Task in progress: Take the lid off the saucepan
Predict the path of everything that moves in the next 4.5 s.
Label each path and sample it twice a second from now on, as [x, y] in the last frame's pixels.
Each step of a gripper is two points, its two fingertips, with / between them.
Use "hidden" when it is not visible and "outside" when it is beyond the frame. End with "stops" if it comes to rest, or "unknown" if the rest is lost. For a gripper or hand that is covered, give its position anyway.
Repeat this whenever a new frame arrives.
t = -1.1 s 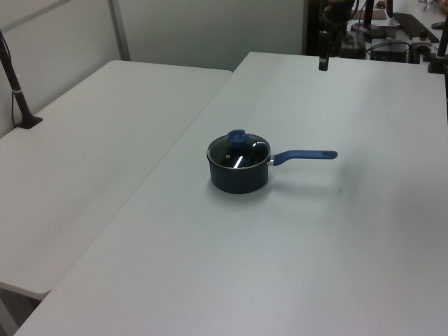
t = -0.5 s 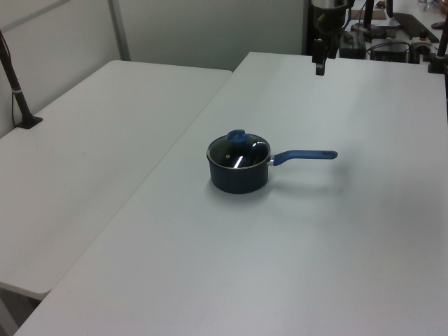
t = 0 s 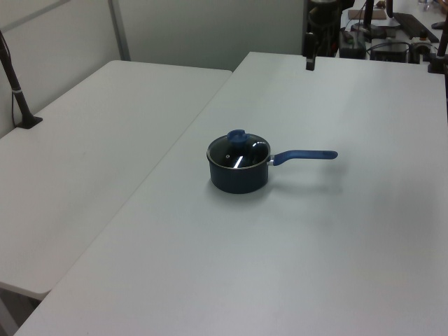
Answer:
glass lid with blue knob: [239, 150] [239, 150] [239, 150] [239, 150] [240, 148] [249, 113] [292, 102] [296, 110] stops
gripper: [322, 56]/[310, 70] [284, 90]/[267, 101] [255, 128]/[232, 139] [250, 133]/[229, 144] [245, 137]/[230, 144] [253, 99]/[239, 106] [296, 90]/[285, 98] [301, 99]/[289, 106] [307, 103]/[290, 113] [308, 77]/[290, 89]

